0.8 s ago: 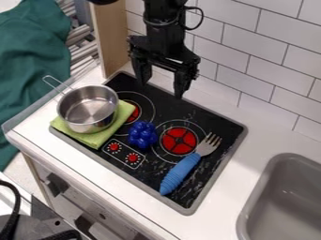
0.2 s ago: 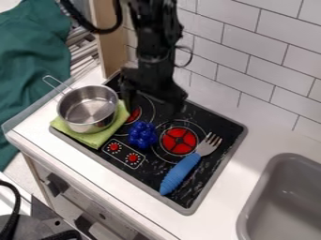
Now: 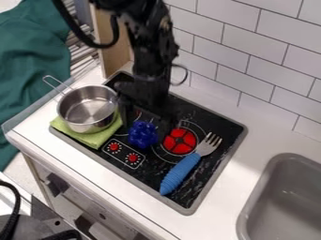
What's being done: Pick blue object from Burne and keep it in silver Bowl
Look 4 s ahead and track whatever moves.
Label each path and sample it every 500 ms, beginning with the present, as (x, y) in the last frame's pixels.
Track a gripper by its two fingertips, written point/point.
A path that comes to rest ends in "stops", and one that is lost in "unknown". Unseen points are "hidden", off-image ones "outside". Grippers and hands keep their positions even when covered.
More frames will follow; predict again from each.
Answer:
blue toy berry cluster: (143, 134) (145, 135) (143, 132) (144, 91) (134, 72) (109, 86) (99, 108) (87, 109) (84, 109)
black robot gripper: (126, 128)/(162, 142) (128, 134)/(161, 147) (128, 131)/(159, 144) (129, 91)/(159, 104) (120, 73)/(150, 86) (95, 87)/(125, 98) (82, 97)/(113, 107) (85, 75)/(120, 86) (117, 72)/(151, 86)

